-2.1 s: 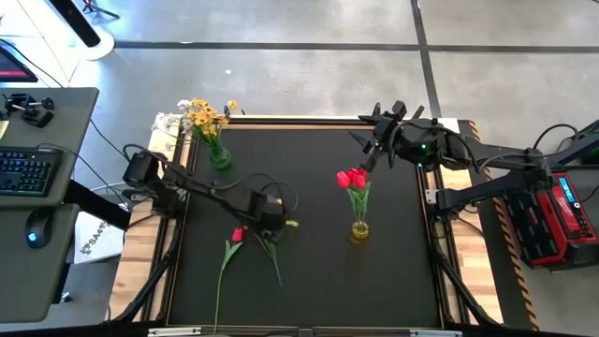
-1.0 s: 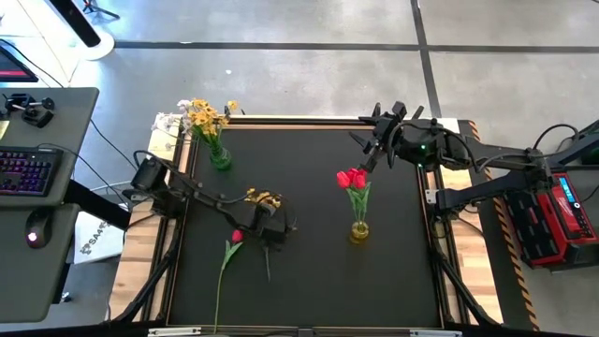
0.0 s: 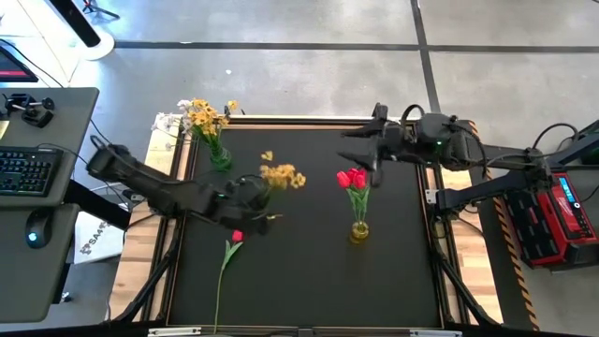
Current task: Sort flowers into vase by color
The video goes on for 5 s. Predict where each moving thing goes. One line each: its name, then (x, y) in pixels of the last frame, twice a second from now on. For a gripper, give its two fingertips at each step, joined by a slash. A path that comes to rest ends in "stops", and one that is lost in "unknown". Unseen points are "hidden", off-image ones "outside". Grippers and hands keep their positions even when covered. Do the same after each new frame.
yellow flower sprig: (274, 191) (257, 186) (226, 157) (213, 138) (210, 135) (215, 149) (215, 156) (191, 137) (191, 135) (195, 137) (198, 138)
left gripper: (265, 216)/(262, 213) (249, 197)/(247, 193) (229, 167)/(226, 164) (216, 151)/(213, 149) (212, 150)/(209, 148) (216, 161)/(213, 158) (216, 166)/(213, 163) (202, 146)/(199, 144) (202, 144)/(199, 142) (204, 147)/(201, 145) (205, 150)/(202, 148)
right gripper: (337, 154)/(341, 134) (335, 221)/(334, 199) (330, 236)/(331, 216) (322, 226)/(328, 209) (322, 227)/(328, 211) (338, 251)/(342, 230) (351, 269)/(353, 245) (351, 266)/(353, 244) (350, 262)/(353, 239) stops

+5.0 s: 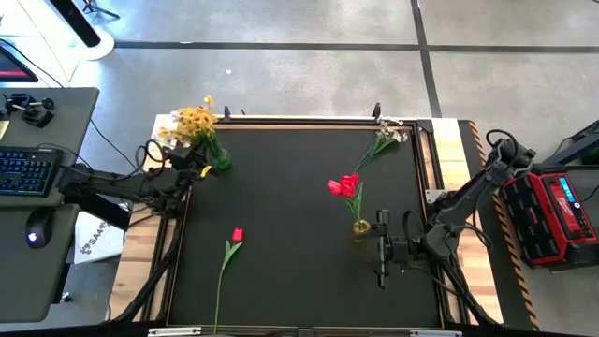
yellow flower sprig: (198, 138) (198, 144) (203, 146) (212, 151) (210, 148) (205, 145) (203, 141) (204, 144) (204, 143) (206, 143) (208, 139)

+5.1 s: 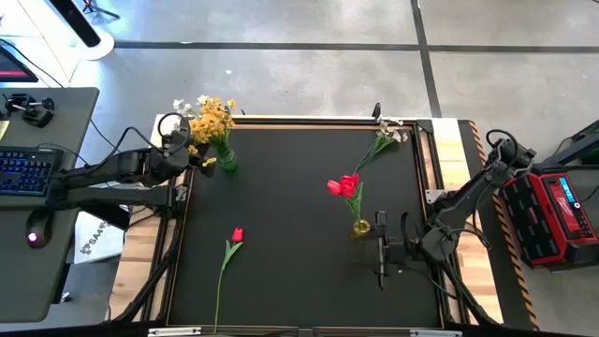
left gripper: (212, 149)/(211, 146) (216, 148)/(215, 143) (216, 148)/(214, 137) (213, 141)/(209, 128) (209, 135)/(205, 120) (220, 152)/(219, 133) (244, 190)/(250, 164) (252, 220)/(255, 194) (246, 242)/(237, 221) (240, 265)/(220, 249) (235, 274)/(213, 263)
right gripper: (349, 262)/(350, 239) (349, 262)/(350, 239) (349, 262)/(350, 239) (349, 262)/(350, 239) (349, 262)/(350, 239) (349, 262)/(350, 238) (349, 261)/(350, 237) (349, 254)/(350, 230) (349, 241)/(350, 218) (349, 229)/(350, 206) (349, 223)/(350, 200)

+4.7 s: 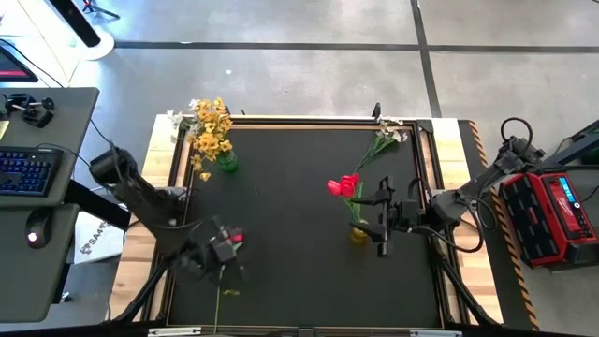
red tulip: (226, 268) (226, 268) (226, 268) (224, 266) (263, 242) (291, 220) (292, 225) (295, 227) (300, 230) (306, 233) (312, 234)
left gripper: (238, 275)/(212, 262) (233, 273)/(214, 263) (228, 271)/(217, 265) (222, 269)/(219, 267) (266, 240)/(264, 237) (295, 221)/(295, 218) (296, 224)/(296, 222) (298, 227)/(298, 224) (301, 227)/(301, 224) (301, 227)/(302, 223) (299, 226)/(300, 217)
right gripper: (349, 223)/(350, 200) (349, 223)/(349, 201) (348, 224)/(349, 201) (348, 225)/(348, 201) (354, 240)/(353, 216) (343, 256)/(341, 234) (319, 242)/(322, 225) (303, 235)/(308, 224) (300, 234)/(302, 229) (302, 231)/(303, 228) (311, 232)/(312, 230)

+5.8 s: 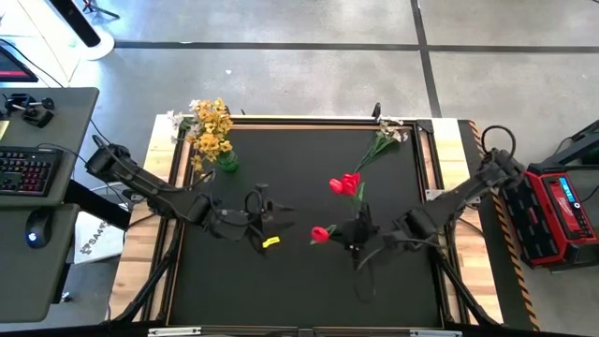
red tulip: (322, 236) (362, 227) (393, 206) (389, 195) (374, 195) (366, 198) stops
left gripper: (295, 224)/(298, 209) (293, 229)/(296, 214) (303, 234)/(307, 217) (314, 234)/(319, 218) (311, 226)/(315, 211) (305, 220)/(307, 206) (303, 218)/(306, 204) (300, 217)/(304, 202) (324, 209)/(326, 192) (344, 201)/(343, 183) (353, 194)/(348, 176)
right gripper: (325, 235)/(326, 232) (365, 234)/(365, 231) (388, 219)/(389, 216) (382, 207)/(383, 204) (372, 205)/(373, 202) (368, 210)/(370, 205) (368, 213)/(374, 202) (369, 215)/(377, 199) (375, 220)/(382, 204) (378, 223)/(385, 207) (378, 224)/(384, 208)

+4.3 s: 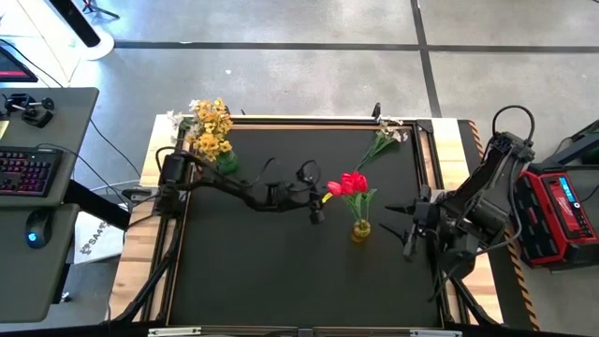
white flower sprig: (380, 145) (380, 145) (380, 145) (380, 145) (379, 144) (393, 168) (376, 152) (341, 165) (301, 181) (270, 191) (271, 197)
left gripper: (339, 204)/(340, 185) (351, 198)/(348, 179) (356, 189)/(349, 172) (357, 183)/(350, 170) (355, 173)/(353, 170) (355, 174)/(354, 171) (343, 168)/(342, 166) (311, 183)/(309, 180) (269, 203)/(266, 201) (243, 211)/(241, 208) (249, 218)/(237, 208)
right gripper: (378, 223)/(385, 207) (378, 223)/(385, 207) (378, 226)/(383, 209) (376, 231)/(380, 214) (374, 233)/(379, 216) stops

